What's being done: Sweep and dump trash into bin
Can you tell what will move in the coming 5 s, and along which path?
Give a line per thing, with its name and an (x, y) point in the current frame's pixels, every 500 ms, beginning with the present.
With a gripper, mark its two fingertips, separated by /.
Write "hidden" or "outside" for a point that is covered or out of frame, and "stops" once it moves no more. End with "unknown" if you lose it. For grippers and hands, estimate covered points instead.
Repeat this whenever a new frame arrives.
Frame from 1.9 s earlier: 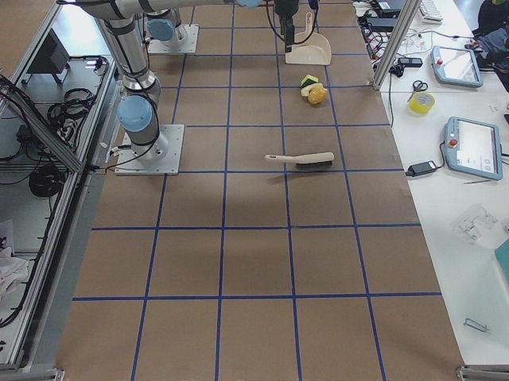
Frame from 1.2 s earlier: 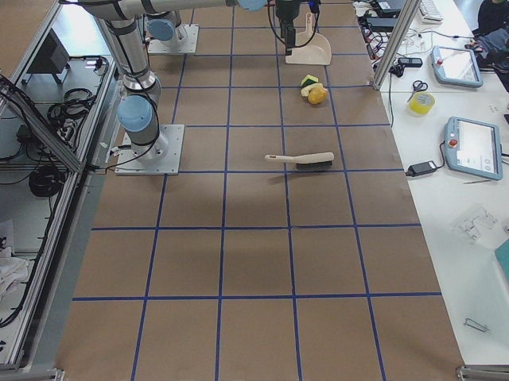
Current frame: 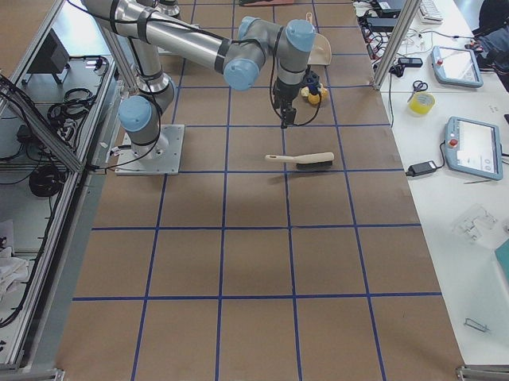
robot's left gripper: outside/(292, 1) (318, 8)/(301, 9) (318, 16)/(302, 15) (321, 18)/(305, 17) (322, 21)/(306, 19) (321, 22)/(305, 21) (320, 23)/(304, 22) (319, 24)/(304, 22) (318, 25)/(303, 23) (315, 25)/(304, 24) (312, 24)/(307, 24)
robot's right gripper: (276, 110)/(283, 129) (275, 135)/(282, 153) (275, 146)/(280, 164) (271, 151)/(276, 168) (269, 154)/(274, 170) (271, 161)/(273, 165) (275, 159)/(276, 161) (277, 151)/(277, 153) (275, 153)/(275, 155) (272, 152)/(274, 162) (272, 154)/(274, 162)

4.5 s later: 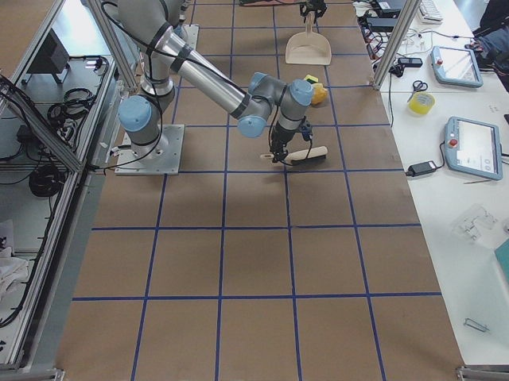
beige hand brush: (298, 156) (300, 153) (301, 150) (302, 147) (305, 126) (308, 104) (304, 96) (301, 88) (298, 80) (296, 71) (296, 62)
yellow-green sponge: (309, 80) (309, 80) (309, 80) (309, 80) (309, 80) (309, 80) (308, 79) (306, 76) (304, 71) (304, 65) (303, 58)
pale yellow bread piece: (310, 89) (310, 89) (310, 89) (310, 89) (310, 89) (310, 89) (312, 85) (311, 79) (309, 73) (309, 67) (309, 60)
orange potato-like lump: (317, 95) (317, 95) (317, 95) (317, 95) (317, 95) (317, 95) (319, 90) (318, 85) (317, 80) (320, 75) (324, 70)
robot's right gripper: (272, 152)/(274, 162) (272, 155)/(274, 162) (274, 155)/(275, 160) (276, 147)/(277, 151) (284, 119)/(284, 123) (286, 103)/(286, 106) (283, 93)/(283, 96) (279, 86)/(278, 89) (277, 75)/(276, 79) (277, 65)/(275, 69) (276, 55)/(275, 59)

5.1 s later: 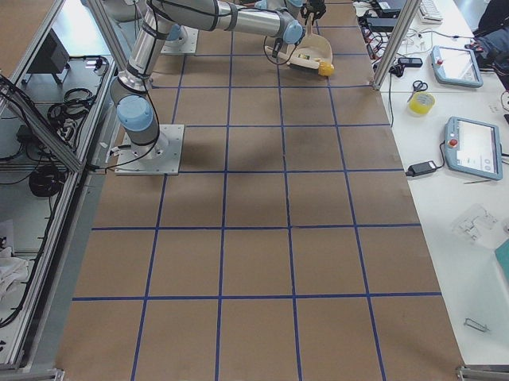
beige hand brush: (296, 60) (297, 55) (298, 50) (303, 56) (309, 62) (314, 69) (318, 79) (313, 76) (309, 71) (303, 62) (303, 59)
orange potato-like lump: (325, 69) (325, 69) (325, 68) (325, 68) (325, 67) (324, 67) (324, 67) (322, 64) (321, 61) (322, 55) (322, 53)
robot's right gripper: (276, 54)/(275, 58) (276, 48)/(275, 52) (278, 38)/(276, 42) (278, 29)/(276, 33) (281, 43)/(280, 47) (292, 65)/(292, 68) (299, 83)/(300, 86) (296, 82)/(298, 85) (288, 73)/(289, 76) (283, 63)/(284, 66) (282, 55)/(282, 58)

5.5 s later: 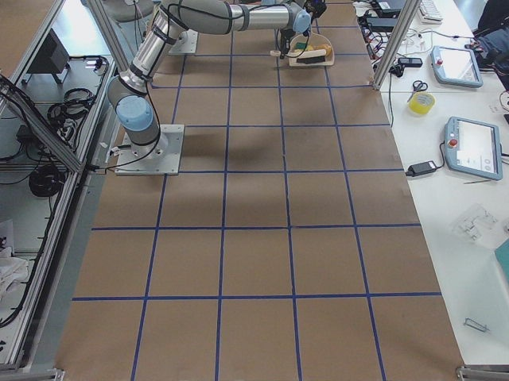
beige hand brush: (302, 56) (312, 74) (322, 93) (323, 119) (320, 148) (316, 158) (313, 161) stops
beige dustpan: (311, 48) (311, 46) (312, 45) (310, 33) (308, 19) (294, 6) (286, 0) hidden hidden hidden hidden
yellow-green sponge: (301, 47) hidden hidden hidden (297, 20) hidden hidden hidden hidden hidden hidden
pale yellow bread piece: (305, 49) hidden hidden hidden (299, 25) hidden hidden hidden hidden hidden hidden
orange potato-like lump: (323, 51) hidden hidden hidden (318, 22) hidden hidden hidden hidden hidden hidden
robot's left gripper: (311, 25)/(305, 25) (311, 25)/(305, 25) (311, 25)/(305, 25) (309, 20)/(304, 20) (305, 5)/(299, 4) outside outside outside outside outside outside
robot's right gripper: (282, 55)/(282, 58) (287, 61)/(287, 64) (300, 84)/(300, 87) (300, 115)/(300, 120) (296, 144)/(296, 149) (288, 158)/(289, 163) stops

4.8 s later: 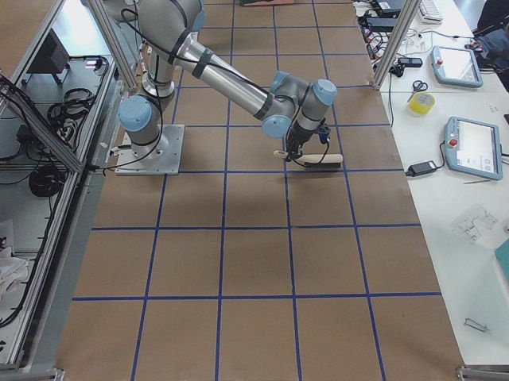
robot's right gripper: (286, 156)/(287, 161) (285, 157)/(286, 162) (285, 157)/(286, 163) (285, 156)/(286, 164) (297, 144)/(300, 160) (304, 107)/(307, 125) (296, 74)/(296, 90) (289, 48)/(289, 63) (280, 44)/(280, 60) (273, 44)/(273, 60) (272, 44)/(274, 60)

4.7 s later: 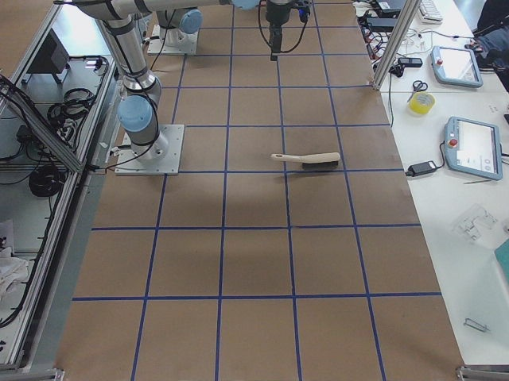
beige dustpan: hidden hidden hidden hidden (308, 9) (308, 23) (307, 37) (305, 43) stops
robot's left gripper: outside outside outside outside outside (311, 3)/(305, 4) (310, 15)/(304, 15) (309, 20)/(303, 20) (309, 22)/(303, 22) (309, 23)/(302, 22) (314, 16)/(301, 15)

